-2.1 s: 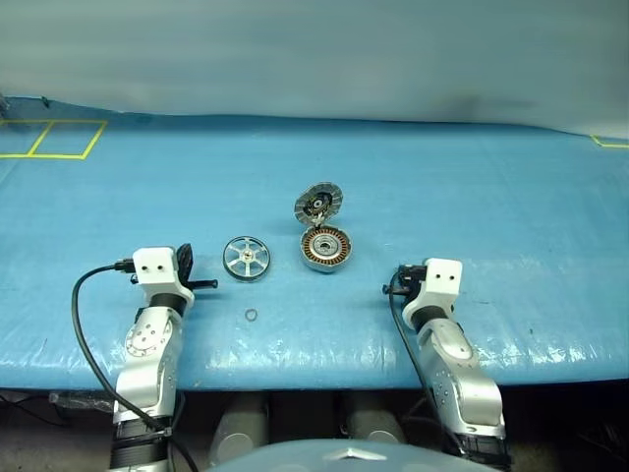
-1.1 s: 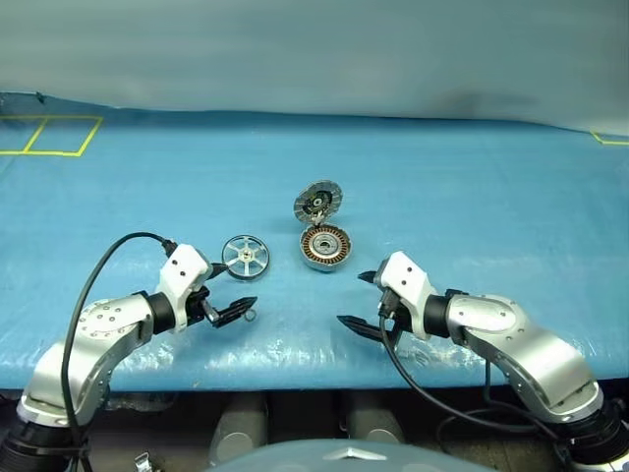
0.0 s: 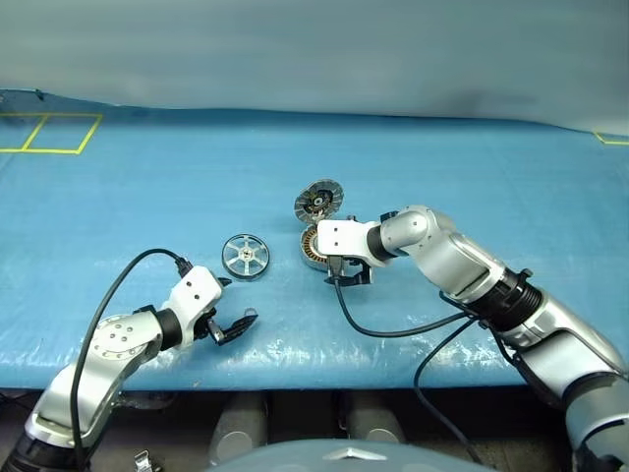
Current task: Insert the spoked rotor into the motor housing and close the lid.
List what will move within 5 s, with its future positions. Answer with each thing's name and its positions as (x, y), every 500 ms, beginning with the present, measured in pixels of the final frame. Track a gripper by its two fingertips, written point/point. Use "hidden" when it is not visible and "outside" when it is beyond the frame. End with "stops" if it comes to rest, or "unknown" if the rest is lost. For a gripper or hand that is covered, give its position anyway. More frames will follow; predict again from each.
motor housing with lid: (322, 229) (322, 229) (316, 241) (307, 256) (301, 264) stops
left gripper: (258, 315)/(232, 281) (261, 315)/(235, 280) (266, 313)/(240, 278) (269, 315)/(242, 280) (270, 316)/(244, 280) (271, 316)/(244, 281) (267, 316)/(241, 283) (257, 312)/(229, 280) (258, 314)/(234, 286) (260, 314)/(244, 294) (261, 314)/(254, 303)
right gripper: (325, 280)/(346, 220) (325, 274)/(339, 230) (321, 279)/(333, 239) (311, 297)/(323, 255) (304, 311)/(318, 262) (306, 317)/(324, 255) (304, 298)/(319, 251) (295, 290)/(319, 250) stops

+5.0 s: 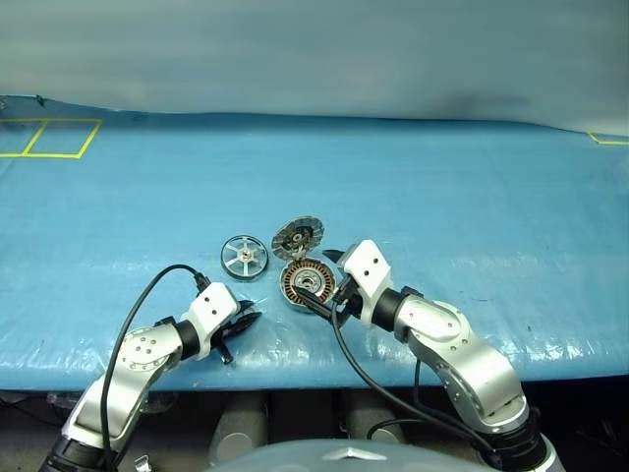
small metal ring: (250, 310) (260, 307) (278, 290) (295, 281) (309, 274) (312, 280) stops
left gripper: (261, 314)/(254, 303) (273, 311)/(267, 299) (290, 295)/(284, 282) (307, 284)/(301, 273) (320, 276)/(316, 268) (323, 283)/(317, 272) (324, 283)/(318, 272) (326, 283)/(315, 262) (324, 280)/(315, 263) (314, 279)/(312, 274) (316, 280)/(312, 275)
right gripper: (293, 287)/(322, 252) (295, 284)/(325, 248) (320, 289)/(352, 258) (337, 301)/(368, 274) (341, 310)/(371, 284) stops

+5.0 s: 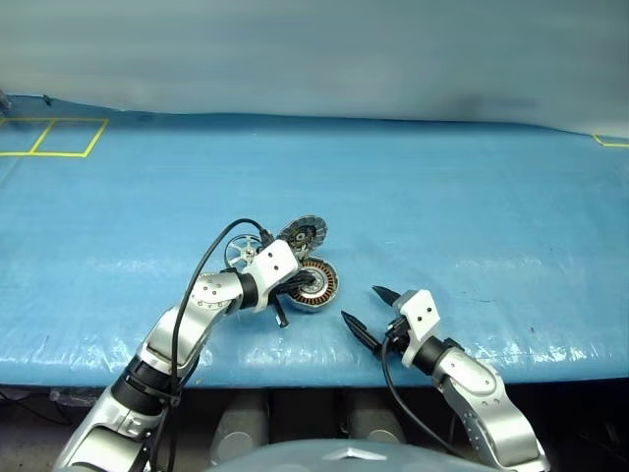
left gripper: (316, 280)/(312, 275) (317, 281)/(314, 276) (321, 282)/(318, 278) (319, 283)/(316, 279) (300, 281)/(297, 277) (278, 281)/(276, 277) (263, 272)/(261, 251) (242, 264)/(251, 237) (232, 260)/(255, 240) (234, 264)/(258, 243) (234, 263)/(258, 246)

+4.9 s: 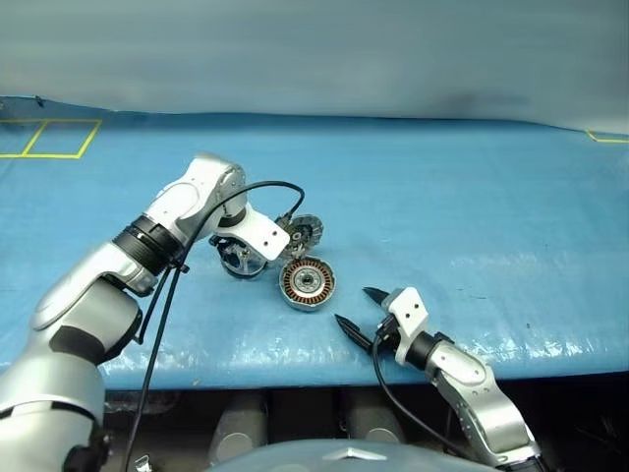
spoked rotor: (246, 257) (246, 257) (246, 257) (243, 255) (243, 254) (229, 255) (222, 274) (251, 299) (274, 291) (286, 281) (290, 291)
left gripper: (234, 264)/(258, 246) (232, 263)/(258, 249) (234, 261)/(258, 250) (242, 262)/(250, 255) (242, 264)/(249, 257) (231, 264)/(236, 258) (224, 279)/(228, 272) (252, 299)/(255, 292) (279, 281)/(282, 274) (298, 272)/(301, 265) (292, 280)/(295, 273)

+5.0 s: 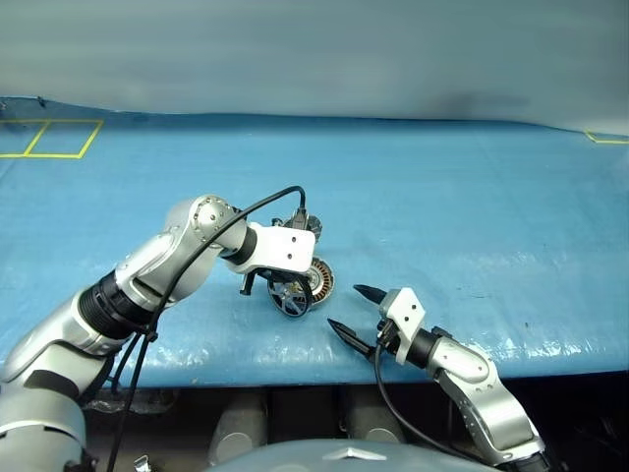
spoked rotor: (290, 291) (291, 293) (292, 295) (292, 297) (289, 298) (285, 294) (274, 285) (256, 277) (237, 269) (237, 255) (233, 261)
left gripper: (292, 280)/(295, 273) (296, 285)/(299, 278) (297, 288)/(299, 281) (296, 290)/(298, 283) (291, 289)/(292, 281) (285, 284)/(285, 275) (272, 273)/(269, 265) (249, 265)/(246, 262) (225, 258)/(223, 260) (220, 247)/(217, 253) (216, 254)/(213, 259)

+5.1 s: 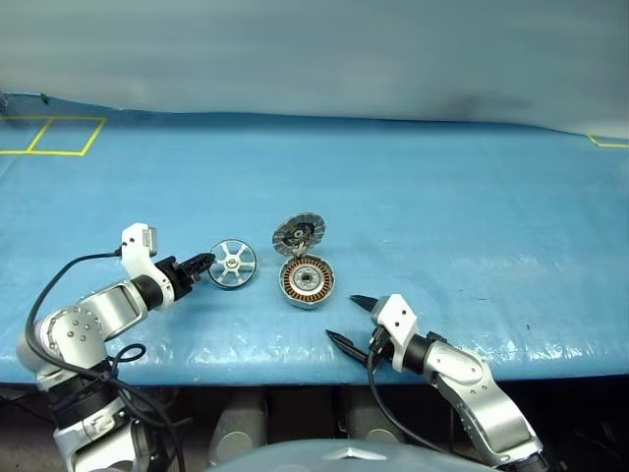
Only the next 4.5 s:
left gripper: (214, 256)/(212, 262) (205, 226)/(174, 234) (219, 237)/(202, 218) (229, 254)/(231, 214) (226, 266)/(235, 231) (229, 265)/(234, 232) (226, 271)/(231, 237) (220, 277)/(226, 244) (226, 276)/(232, 249) (232, 273)/(237, 261)

